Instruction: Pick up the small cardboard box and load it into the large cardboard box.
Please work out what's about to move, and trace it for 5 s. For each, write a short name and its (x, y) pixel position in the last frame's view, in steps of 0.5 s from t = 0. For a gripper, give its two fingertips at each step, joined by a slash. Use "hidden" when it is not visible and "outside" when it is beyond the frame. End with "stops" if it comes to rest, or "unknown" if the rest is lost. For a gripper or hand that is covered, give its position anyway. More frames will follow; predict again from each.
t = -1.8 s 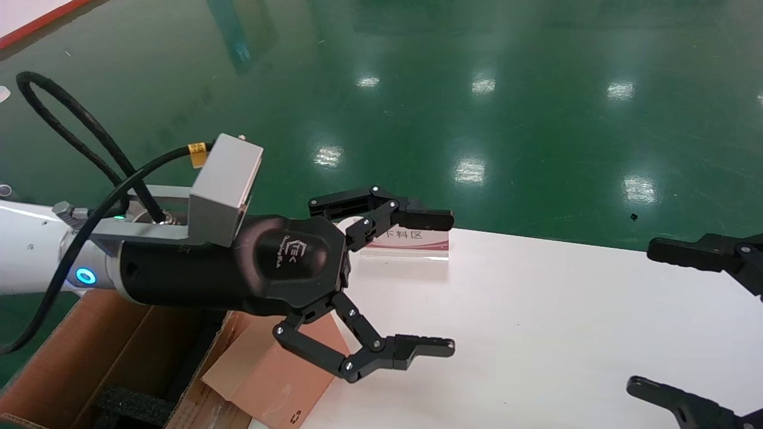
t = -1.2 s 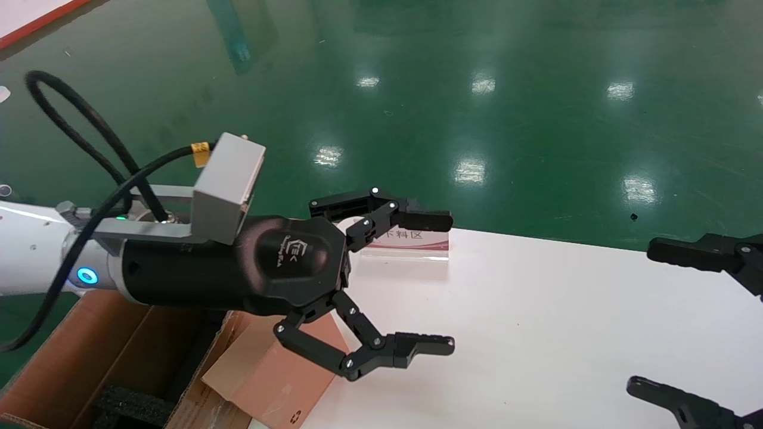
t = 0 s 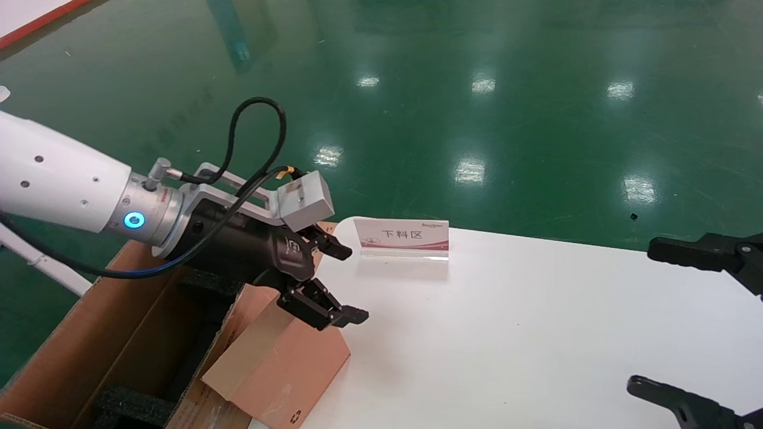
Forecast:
small cardboard box: (277, 363) (277, 363) (273, 363) (271, 363) (271, 363) (271, 363) (271, 363) (271, 363) (270, 363) (268, 363) (269, 341)
robot's left gripper: (370, 325)/(363, 269) (361, 346)/(357, 290) (336, 344)/(329, 292) (318, 327)/(307, 279) (300, 329)/(288, 281) (289, 358)/(280, 307) (269, 380)/(260, 328) (263, 388)/(254, 337) (264, 387)/(255, 336) (265, 382)/(258, 343) (273, 359)/(268, 338)
robot's right gripper: (729, 405)/(740, 274) (729, 405)/(740, 274) (729, 405)/(740, 274) (729, 405)/(740, 274) (729, 405)/(740, 274) (729, 405)/(740, 274) (729, 405)/(740, 274) (729, 405)/(740, 274) (728, 403)/(739, 274) (715, 383)/(725, 282) (701, 350)/(706, 302)

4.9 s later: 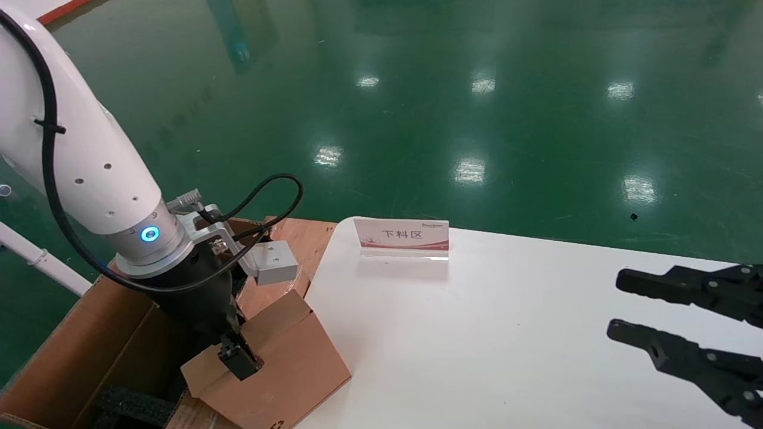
small cardboard box: (265, 366) (289, 243) (222, 160) (174, 191) (136, 249) (98, 307) (90, 332) (97, 328) (104, 319) stops
robot's left gripper: (269, 368)/(265, 344) (283, 270)/(278, 253) (216, 169)/(206, 151) (133, 235)/(123, 220) (97, 297)/(87, 283) (91, 321)/(80, 309) (91, 334)/(80, 324) (101, 325)/(89, 315) (106, 317)/(93, 307) stops
robot's right gripper: (702, 356)/(709, 298) (698, 333)/(700, 315) (698, 327)/(699, 321) (698, 329)/(699, 319) (700, 349)/(706, 302) (714, 381)/(724, 283) (727, 401)/(738, 275) stops

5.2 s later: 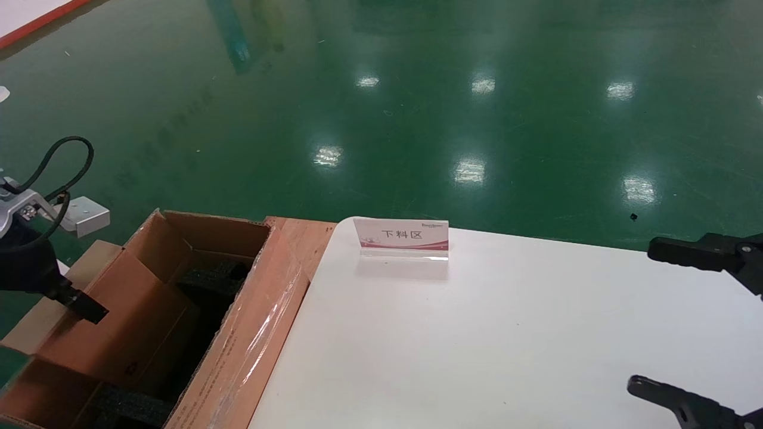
small cardboard box: (103, 319) (108, 327) (112, 328) (116, 332) (119, 337) (138, 345) (157, 353) (175, 361) stops
robot's left gripper: (103, 320)/(93, 312) (110, 329)/(100, 322) (113, 331)/(102, 324) (118, 341)/(107, 334) (117, 346)/(106, 339) (119, 349)/(101, 338) (145, 333)/(117, 311) (203, 282)/(180, 248) (239, 268)/(219, 229) (315, 296)/(302, 252) (398, 337)/(392, 281)

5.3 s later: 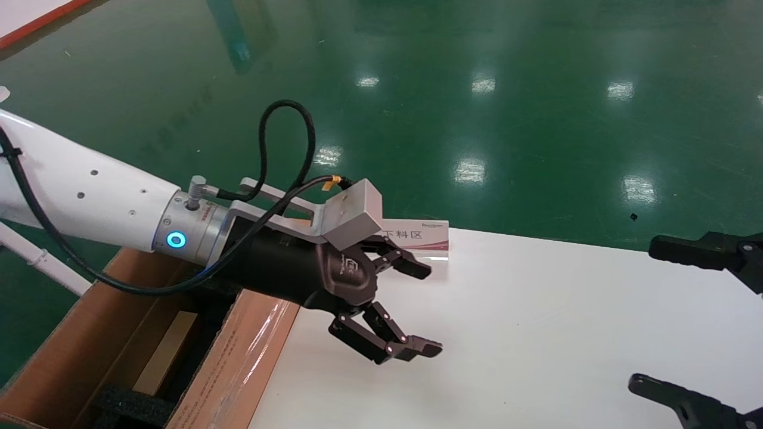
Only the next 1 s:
robot's left gripper: (440, 357)/(437, 289) (471, 370)/(475, 273) (454, 364)/(460, 247)

